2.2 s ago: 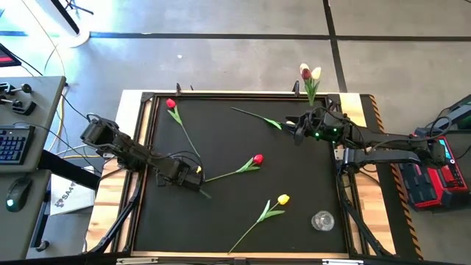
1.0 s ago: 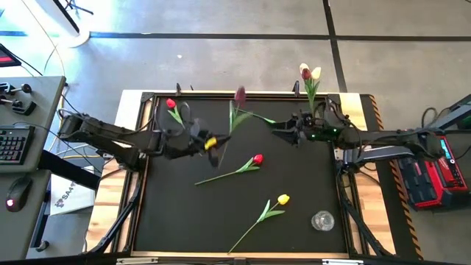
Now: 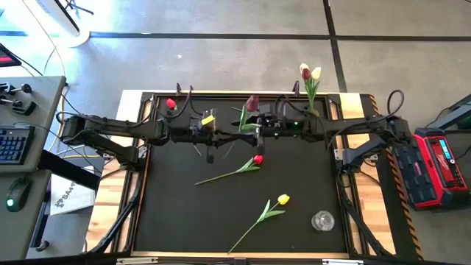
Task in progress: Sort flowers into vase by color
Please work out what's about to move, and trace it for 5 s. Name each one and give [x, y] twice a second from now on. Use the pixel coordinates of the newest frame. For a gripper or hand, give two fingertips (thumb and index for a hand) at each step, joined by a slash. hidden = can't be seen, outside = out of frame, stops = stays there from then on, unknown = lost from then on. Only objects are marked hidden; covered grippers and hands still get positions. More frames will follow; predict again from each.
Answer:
dark purple tulip: [242, 125] [258, 118] [273, 111] [308, 95] [329, 85] [325, 86] [317, 90] stops
left gripper: [238, 139]/[238, 133] [234, 138]/[233, 131] [231, 137]/[228, 129] [230, 133]/[227, 125] [229, 131]/[226, 123] [228, 132]/[225, 124] [227, 132]/[224, 124] [226, 136]/[223, 128] [227, 142]/[224, 134] [228, 150]/[226, 142] [234, 139]/[231, 132]
right gripper: [239, 132]/[236, 124] [254, 123]/[252, 117] [269, 113]/[268, 110] [300, 101]/[299, 98] [316, 95]/[315, 92] [311, 97]/[310, 94] [308, 99]/[307, 96] [311, 95]/[309, 88] [317, 92]/[313, 84] [321, 96]/[317, 83] [316, 100]/[312, 87]

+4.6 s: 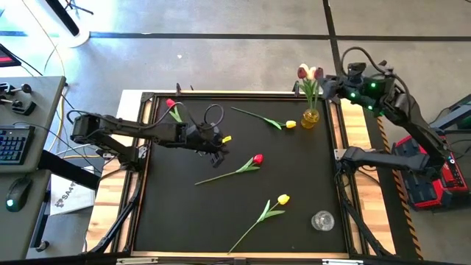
left gripper: [229, 152]/[226, 144] [235, 135]/[232, 129] [251, 140]/[248, 132] [253, 128]/[255, 119] [255, 118]/[260, 108] [254, 117]/[261, 108] [248, 114]/[254, 105] [240, 111]/[245, 101] [237, 110]/[240, 103] [237, 110]/[239, 107] [233, 112]/[235, 109]
right gripper: [322, 97]/[317, 83] [314, 101]/[311, 88] [304, 124]/[302, 114] [298, 131]/[300, 120] [293, 136]/[298, 125] [291, 136]/[297, 126] [291, 136]/[297, 126] [290, 134]/[295, 125] [288, 130]/[294, 122] [288, 129]/[294, 121] [280, 134]/[285, 126]
operator's hand: outside outside outside outside [228, 259]/[235, 248] [226, 258]/[233, 246] [219, 255]/[223, 243] [211, 250]/[215, 237] [209, 248]/[213, 235] [209, 248]/[213, 235] outside

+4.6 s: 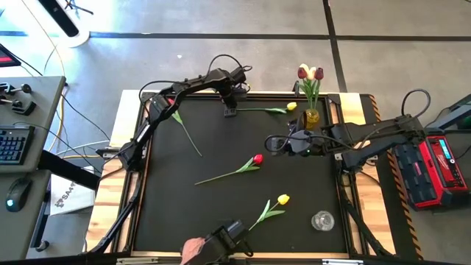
yellow tulip: [268, 109] [261, 115] [254, 122] [245, 128] [241, 131] [241, 132] [241, 129] [239, 130] [253, 116] [259, 120] [263, 129]
left gripper: [237, 110]/[238, 107] [232, 112]/[234, 109] [228, 113]/[230, 111] [228, 115]/[234, 110] [232, 123]/[241, 114] [229, 134]/[236, 123] [226, 134]/[229, 129] [224, 134]/[226, 131] [233, 126]/[235, 123] [241, 132]/[243, 129] [238, 134]/[242, 130]
right gripper: [288, 129]/[294, 121] [278, 135]/[283, 127] [269, 142]/[272, 132] [261, 146]/[260, 137] [258, 148]/[256, 139] [259, 150]/[256, 142] [259, 150]/[256, 143] [259, 150]/[256, 143] [261, 148]/[259, 138] [263, 131]/[263, 121] [265, 138]/[265, 131]

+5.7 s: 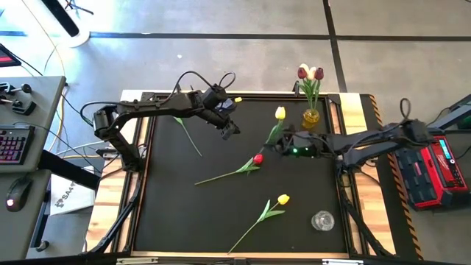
yellow tulip: [269, 141] [293, 147] [328, 169] [331, 188] [329, 197] [327, 203] [323, 200] stops
left gripper: [235, 136]/[240, 131] [238, 138]/[243, 132] [238, 139]/[243, 133] [238, 140]/[243, 134] [240, 140]/[245, 134] [252, 141]/[254, 135] [261, 158]/[265, 152] [271, 157]/[274, 151] [277, 167]/[278, 160] [274, 181]/[275, 173] [268, 207]/[272, 199]
right gripper: [266, 147]/[266, 144] [290, 158]/[290, 154] [329, 180]/[328, 177] [331, 197]/[330, 193] [331, 203]/[330, 199] [334, 215]/[332, 207] [344, 229]/[342, 206] [340, 235]/[341, 215] [327, 229]/[330, 219] [319, 225]/[323, 216] [324, 227]/[327, 211]

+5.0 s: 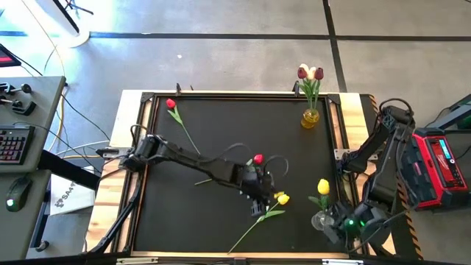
yellow tulip: [322, 200] [322, 201] [322, 201] [322, 201] [322, 201] [322, 201] [322, 198] [321, 186] stops
yellow tulip: [263, 218] [263, 218] [263, 218] [263, 218] [263, 217] [270, 211] [284, 195] [292, 179] [302, 185] stops
left gripper: [268, 206]/[272, 198] [265, 216]/[270, 208] [261, 221]/[266, 213] [256, 225]/[262, 217] [257, 221]/[259, 216] [261, 214]/[262, 211] [271, 199]/[273, 197] [281, 185]/[282, 182] [286, 192]/[286, 189] [286, 195]/[287, 192] [285, 196]/[287, 192]
right gripper: [323, 227]/[327, 211] [335, 227]/[337, 211] [337, 225]/[339, 209] [338, 222]/[341, 206] [338, 221]/[341, 205] [331, 224]/[334, 209] [313, 227]/[314, 215] [298, 219]/[298, 213] [293, 213]/[293, 202] [290, 204]/[290, 192] [289, 200]/[290, 191]

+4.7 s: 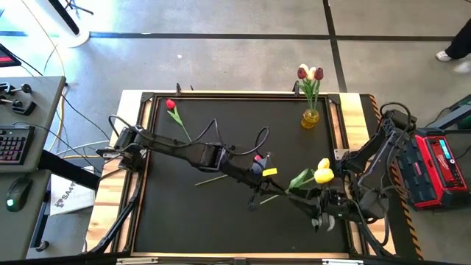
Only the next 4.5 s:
yellow tulip: [302, 186] [301, 189] [301, 192] [301, 193] [313, 178] [330, 193] [330, 204] [332, 191] stops
left gripper: [286, 195]/[286, 192] [285, 197]/[287, 193] [284, 198]/[287, 193] [283, 199]/[288, 193] [285, 197]/[289, 190] [283, 202]/[286, 191] [285, 193]/[288, 183] [290, 185]/[289, 176] [296, 188]/[294, 178] [297, 183]/[296, 174]
right gripper: [289, 200]/[290, 190] [289, 200]/[289, 191] [288, 199]/[289, 193] [288, 199]/[288, 194] [300, 185]/[300, 182] [324, 202]/[324, 198] [331, 211]/[330, 207] [332, 196]/[331, 192] stops
hand on the left: outside outside outside [371, 53]/[358, 57] [387, 118]/[381, 119] [390, 132]/[384, 135] stops
hand on the right: outside outside outside [438, 81]/[441, 88] [446, 110]/[448, 116] [437, 130]/[440, 135] [436, 160]/[444, 166] stops

